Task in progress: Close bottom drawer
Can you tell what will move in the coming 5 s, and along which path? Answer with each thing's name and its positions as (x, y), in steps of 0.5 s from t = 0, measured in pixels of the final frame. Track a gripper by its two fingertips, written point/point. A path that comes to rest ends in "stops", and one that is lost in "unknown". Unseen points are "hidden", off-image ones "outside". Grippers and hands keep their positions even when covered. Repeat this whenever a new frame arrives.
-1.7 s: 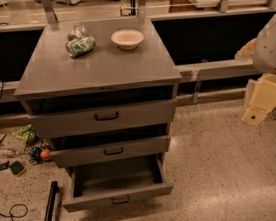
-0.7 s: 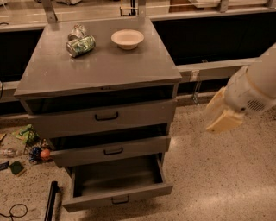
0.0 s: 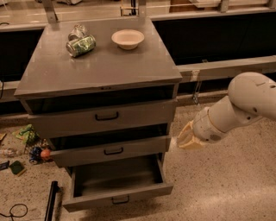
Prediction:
robot gripper with yellow fingers: (179, 147)/(177, 141) (172, 157)/(171, 152) (166, 167)/(165, 163) (163, 171)/(161, 167) (159, 174)/(157, 171) (155, 180)/(154, 177) (152, 187)/(151, 184) (149, 191)/(148, 188) (148, 190)/(146, 187) (146, 189)/(145, 186) (147, 191)/(145, 188)

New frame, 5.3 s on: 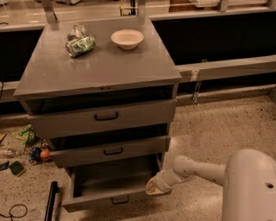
grey drawer with black handle: (117, 182) (117, 182) (117, 180) (117, 178) (117, 177) (116, 174) (116, 170) (116, 166) (116, 164) (115, 162) (115, 161)
robot gripper with yellow fingers: (147, 194)/(146, 191) (148, 204)/(146, 201) (146, 201)/(144, 198) (145, 198)/(143, 195) (145, 196)/(143, 193) (145, 192)/(143, 189) (144, 186)/(142, 183) (143, 183)/(142, 180) (142, 180)/(141, 177) (143, 177)/(141, 173) (143, 175)/(141, 172)

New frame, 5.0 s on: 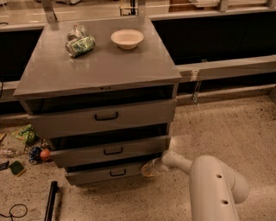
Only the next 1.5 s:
robot gripper with yellow fingers: (143, 175)/(141, 172) (144, 178)/(142, 175) (145, 181)/(143, 178) (145, 183)/(144, 180)

